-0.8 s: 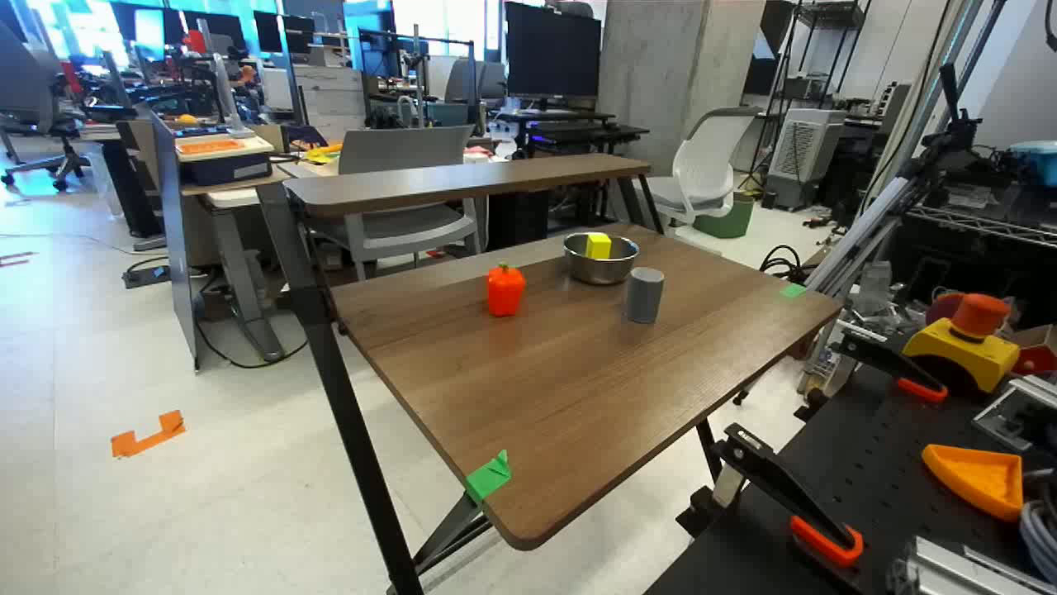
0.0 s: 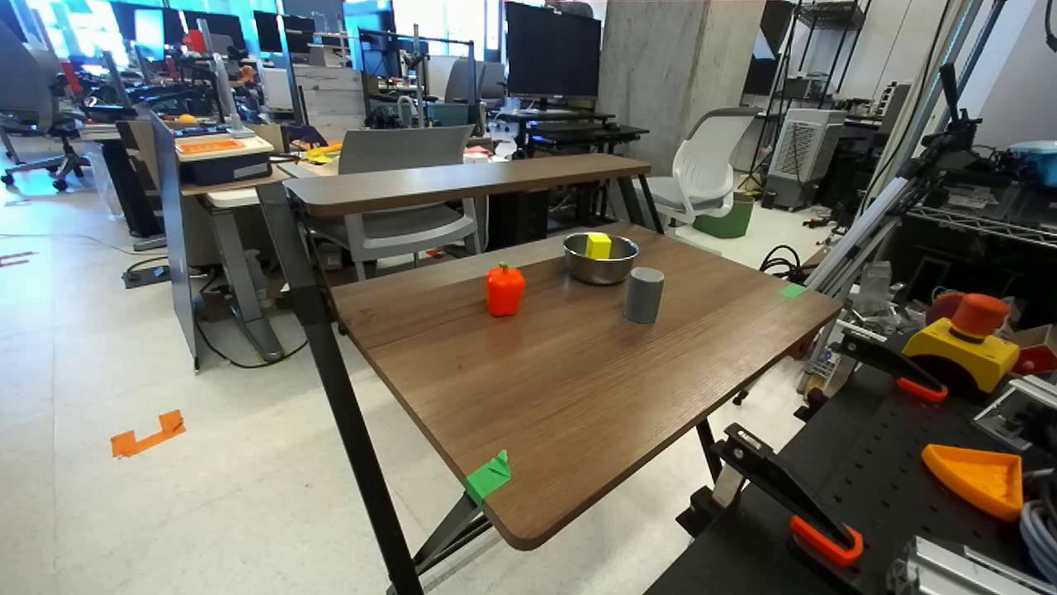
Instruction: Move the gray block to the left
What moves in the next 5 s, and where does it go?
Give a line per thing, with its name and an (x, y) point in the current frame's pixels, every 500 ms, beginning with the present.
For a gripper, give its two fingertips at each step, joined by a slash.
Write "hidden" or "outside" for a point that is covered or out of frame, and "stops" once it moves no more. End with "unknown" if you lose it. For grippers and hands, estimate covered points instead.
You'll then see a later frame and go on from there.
gray cylindrical block: (644, 296) (644, 296) (644, 296) (644, 296) (644, 296) (644, 296) (630, 297) (602, 298) (575, 299) (590, 332) (611, 370)
gripper: outside outside (880, 123)/(850, 128) (767, 192)/(724, 206) (698, 239)/(655, 257) (661, 260)/(616, 283) (659, 282)/(622, 302) (645, 282)/(625, 293) (582, 285)/(562, 300) (592, 342)/(577, 365) (618, 373)/(608, 400)

